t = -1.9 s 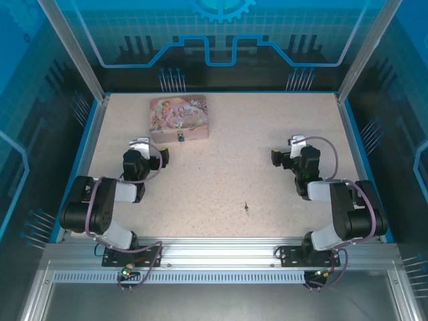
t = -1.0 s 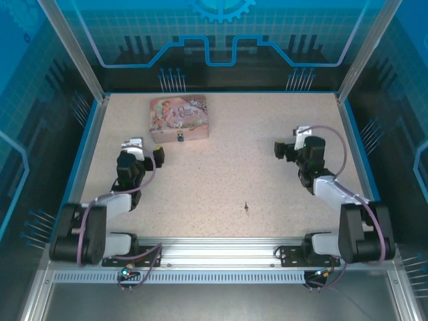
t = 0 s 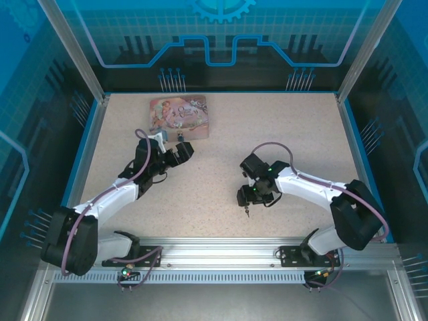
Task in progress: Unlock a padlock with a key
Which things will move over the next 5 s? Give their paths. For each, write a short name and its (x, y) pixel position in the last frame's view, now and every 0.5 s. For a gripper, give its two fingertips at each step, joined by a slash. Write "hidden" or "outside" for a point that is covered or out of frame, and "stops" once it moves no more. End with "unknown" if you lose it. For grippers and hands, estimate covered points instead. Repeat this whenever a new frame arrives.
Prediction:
small metal keys on a ring: (247, 209) (247, 209) (247, 208) (247, 208) (247, 205) (250, 193) (252, 200) (253, 210) stops
robot's left gripper: (173, 152)/(189, 145) (172, 149)/(189, 142) (172, 149)/(189, 142) (171, 149)/(188, 143) (171, 146)/(188, 140) (187, 146)/(200, 143) (192, 148)/(204, 144) (191, 146)/(204, 143) stops
robot's right gripper: (244, 201)/(258, 200) (246, 209)/(254, 208) (247, 206)/(252, 205) (248, 206)/(248, 206) (247, 199)/(247, 199) (250, 184)/(250, 184) (253, 197)/(254, 197) (255, 197)/(263, 197) (255, 206)/(261, 206) (255, 207)/(258, 206) (257, 205)/(257, 205)

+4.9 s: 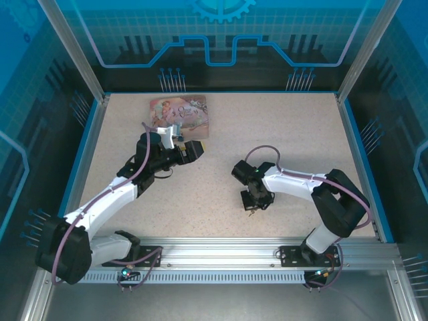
small metal keys on a ring: (253, 210) (250, 198) (246, 183) (239, 159) (240, 159) (239, 161) (238, 162) (237, 167) (238, 177) stops
robot's left gripper: (189, 146)/(203, 143) (188, 145)/(202, 142) (200, 138)/(209, 137) (225, 145)/(232, 142) (232, 152)/(239, 149) (234, 155)/(240, 151) (236, 155)/(240, 152) (237, 153)/(238, 153) (224, 151)/(228, 150) (191, 145)/(195, 143) (188, 148)/(193, 146)
robot's right gripper: (256, 205)/(256, 205) (256, 197)/(256, 197) (248, 173)/(249, 173) (243, 157)/(243, 157) (244, 157)/(244, 157) (243, 156)/(243, 156) (242, 158)/(242, 158) (241, 158)/(241, 158) (245, 154)/(253, 150) (237, 171)/(246, 168) (239, 174)/(245, 172)

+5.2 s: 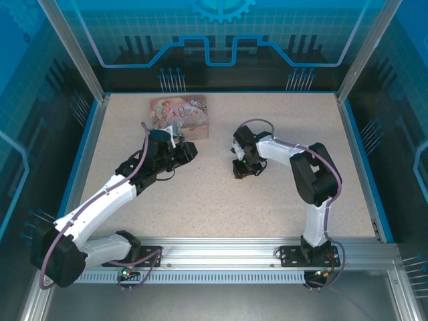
small metal keys on a ring: (239, 177) (237, 175) (239, 166) (239, 158) (238, 154) (238, 157) (238, 162) (241, 174) (243, 186) (245, 193) (245, 193)
robot's left gripper: (188, 148)/(193, 146) (186, 148)/(191, 146) (196, 145)/(201, 143) (226, 149)/(234, 147) (232, 149)/(238, 147) (225, 147)/(234, 145) (227, 151)/(234, 144) (224, 157)/(230, 148) (203, 154)/(211, 146) (194, 152)/(203, 143) (189, 151)/(198, 142)
robot's right gripper: (241, 176)/(245, 175) (241, 176)/(241, 176) (245, 162)/(245, 162) (242, 150)/(242, 150) (240, 151)/(240, 151) (242, 153)/(242, 153) (241, 155)/(241, 155) (245, 157)/(245, 157) (247, 186)/(247, 186) (248, 187)/(256, 185) (243, 190)/(252, 186)

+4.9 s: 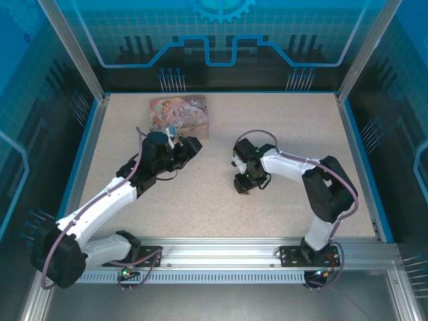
small metal keys on a ring: (245, 193) hidden hidden (240, 190) (239, 171) (236, 151) (234, 150) (234, 150) (237, 149) (238, 148) (235, 150)
robot's left gripper: (189, 150)/(199, 142) (188, 153)/(198, 144) (187, 152)/(197, 144) (187, 153)/(197, 144) (193, 145)/(203, 139) (220, 138)/(227, 135) (228, 138)/(233, 136) (233, 138)/(233, 138) (222, 141)/(229, 138) (228, 149)/(234, 139) (234, 150)/(237, 138)
robot's right gripper: (243, 189)/(251, 185) (244, 193)/(252, 190) (248, 192)/(250, 191) (247, 191)/(247, 191) (247, 174)/(247, 174) (240, 147)/(240, 147) (239, 146)/(239, 146) (238, 146)/(238, 146) (242, 144)/(242, 144) (242, 143)/(242, 143) (238, 145)/(238, 145)

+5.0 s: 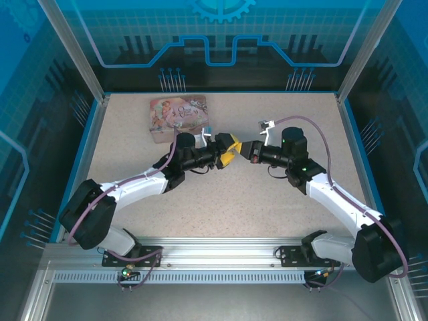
small metal keys on a ring: (235, 150) (233, 152) (235, 155) (235, 156) (235, 158) (229, 155) (226, 156) stops
robot's left gripper: (234, 150)/(237, 138) (234, 150)/(237, 140) (233, 151)/(236, 143) (233, 149)/(234, 146) (232, 148)/(232, 147) (227, 140)/(227, 140) (227, 144)/(227, 144) (227, 140)/(227, 140) stops
robot's right gripper: (238, 145)/(238, 145) (238, 148)/(238, 148) (240, 151)/(240, 151) (240, 151)/(240, 151) (240, 153)/(241, 153) (238, 152)/(244, 150) (226, 159)/(227, 154) (225, 158)/(226, 155) (225, 156)/(226, 154) stops

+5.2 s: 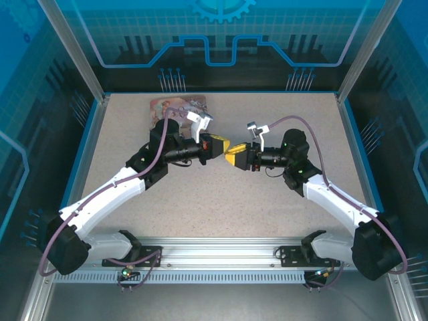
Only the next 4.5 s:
small metal keys on a ring: (226, 153) (225, 156) (227, 157) (233, 160) (238, 160) (240, 160) (243, 160) (247, 160) (253, 161) (253, 163)
pink tin box with padlock: (179, 118) (179, 118) (179, 118) (179, 118) (179, 118) (180, 119) (192, 124) (213, 137) (225, 151) (227, 156)
robot's left gripper: (227, 139)/(227, 139) (227, 139)/(227, 139) (220, 134)/(228, 139) (149, 106)/(172, 103) (137, 111)/(158, 106) (148, 111)/(165, 107) (161, 111)/(174, 110) (191, 119)/(203, 123) (203, 129)/(215, 135) (202, 130)/(217, 138)
robot's right gripper: (227, 154)/(227, 151) (226, 152)/(227, 152) (227, 154)/(227, 154) (237, 161)/(237, 161) (242, 160)/(242, 160) (244, 160)/(244, 160) (246, 161)/(246, 161) (252, 160)/(252, 160) (257, 161)/(257, 161) (257, 163)/(257, 163)

